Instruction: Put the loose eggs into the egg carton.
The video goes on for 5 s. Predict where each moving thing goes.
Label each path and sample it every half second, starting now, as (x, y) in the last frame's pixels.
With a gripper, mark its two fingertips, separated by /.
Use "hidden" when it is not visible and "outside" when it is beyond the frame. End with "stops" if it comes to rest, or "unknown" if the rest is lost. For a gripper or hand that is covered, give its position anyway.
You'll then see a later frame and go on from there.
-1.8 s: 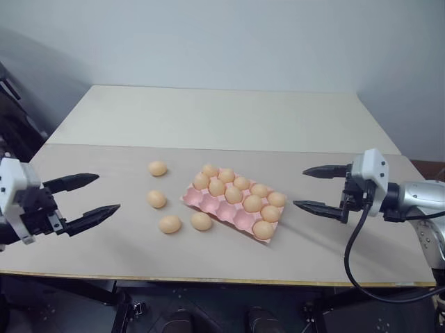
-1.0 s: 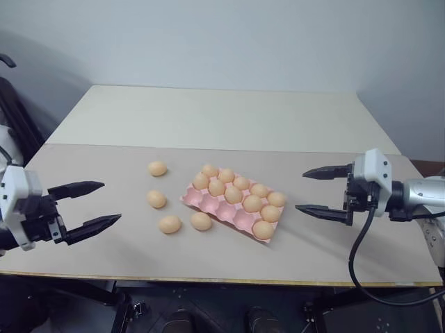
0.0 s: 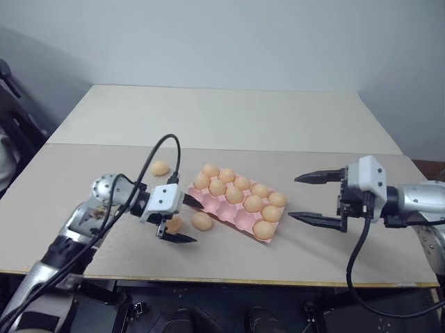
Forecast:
light brown egg: (202, 221) (201, 223) (200, 224) (207, 219) (245, 207) (245, 212) (245, 217) stops
left gripper: (204, 207)/(197, 241) (207, 212)/(200, 238) (209, 219)/(203, 234) (213, 210)/(210, 226) (253, 199)/(250, 215) (233, 181)/(232, 205) (214, 163)/(214, 195) (124, 177)/(127, 211) (133, 186)/(137, 221) (156, 198)/(157, 231) (187, 209)/(184, 233)
right gripper: (294, 180)/(288, 214) (297, 178)/(289, 213) (298, 177)/(289, 212) (298, 176)/(289, 210) (301, 172)/(290, 205) (302, 171)/(292, 205) (304, 171)/(293, 204) (300, 180)/(296, 214) (303, 182)/(300, 216) (306, 183)/(303, 217) (308, 182)/(302, 217)

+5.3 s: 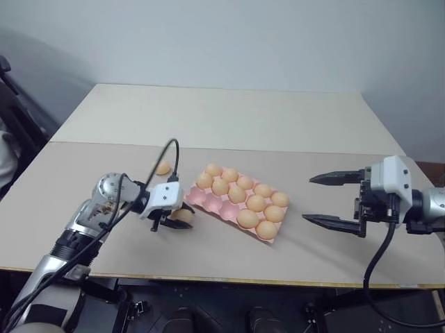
light brown egg: (181, 217) (202, 209) (218, 209) (227, 209) stops
light brown egg: hidden hidden (154, 200) (156, 199) (157, 199) (158, 198) (160, 194) (184, 187) (215, 189) (211, 200) (213, 200)
left gripper: (195, 212)/(193, 227) (196, 184)/(197, 205) (186, 161)/(190, 189) (163, 158)/(172, 187) (161, 168)/(173, 194) (160, 178)/(174, 200) (163, 180)/(177, 197) (190, 177)/(200, 192) (225, 171)/(235, 191) (193, 167)/(208, 191) (113, 168)/(133, 192)
right gripper: (309, 180)/(302, 216) (308, 178)/(300, 213) (307, 175)/(298, 210) (302, 176)/(294, 210) (302, 176)/(294, 210) (302, 176)/(293, 210) (303, 176)/(293, 211) (304, 174)/(293, 209) (304, 172)/(291, 207) (301, 170)/(289, 205) (297, 168)/(287, 201)

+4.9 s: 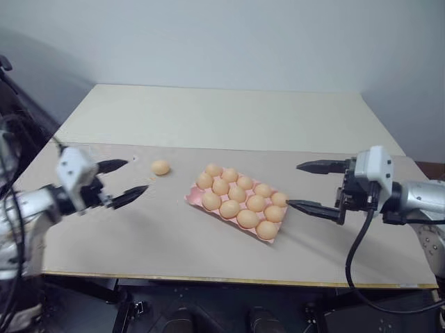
light brown egg: (161, 167) (162, 167) (163, 167) (164, 166) (168, 166) (171, 164) (169, 165) (167, 166) (168, 166) (170, 166) (180, 161)
left gripper: (129, 162)/(149, 186) (125, 164)/(145, 184) (140, 158)/(159, 174) (152, 157)/(169, 168) (152, 162)/(160, 168) (152, 167)/(154, 169) (153, 162)/(164, 167) (154, 157)/(173, 165) (163, 157)/(183, 161) (166, 162)/(184, 164) (183, 154)/(196, 164)

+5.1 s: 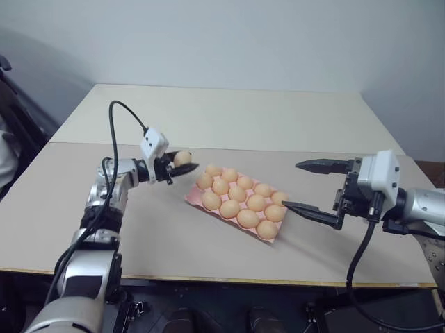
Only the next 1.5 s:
light brown egg: (183, 160) (190, 180) (194, 187) (197, 193)
left gripper: (187, 152)/(199, 164) (176, 170)/(182, 189) (149, 172)/(158, 196) (122, 173)/(133, 204)

